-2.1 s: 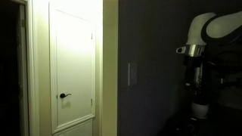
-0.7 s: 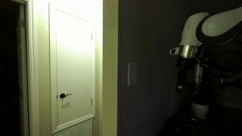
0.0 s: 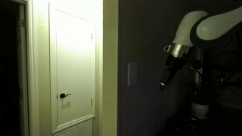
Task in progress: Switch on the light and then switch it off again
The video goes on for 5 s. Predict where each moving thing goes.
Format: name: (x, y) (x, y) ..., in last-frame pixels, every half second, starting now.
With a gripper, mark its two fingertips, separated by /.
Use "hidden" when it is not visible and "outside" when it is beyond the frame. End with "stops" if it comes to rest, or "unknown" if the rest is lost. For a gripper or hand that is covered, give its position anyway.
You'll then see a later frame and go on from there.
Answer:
gripper: (166, 85)/(161, 90) (165, 86)/(160, 90) (155, 85)/(150, 86) (143, 77)/(142, 78) (138, 70)/(137, 70) (134, 72)/(134, 72) (135, 73)/(134, 73) (149, 77)/(145, 78) (160, 81)/(156, 83) (159, 81)/(155, 83) (153, 81)/(148, 83)

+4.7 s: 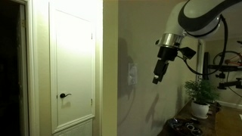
gripper: (159, 81)/(154, 83) (150, 82)/(145, 84) (144, 80)/(142, 81) (141, 77)/(141, 77) (140, 75)/(140, 75) (138, 76)/(138, 76) (137, 77)/(136, 77) (137, 77)/(136, 77) (137, 78)/(137, 78) (145, 79)/(141, 79) (157, 80)/(152, 81)

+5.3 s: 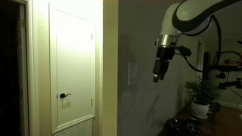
gripper: (161, 80)/(155, 82) (160, 80)/(154, 83) (151, 81)/(146, 83) (144, 78)/(143, 78) (140, 79)/(140, 79) (138, 77)/(138, 77) (137, 77)/(137, 77) (137, 77)/(136, 77) (137, 77)/(136, 77) (137, 77)/(137, 77) (143, 81)/(141, 81)

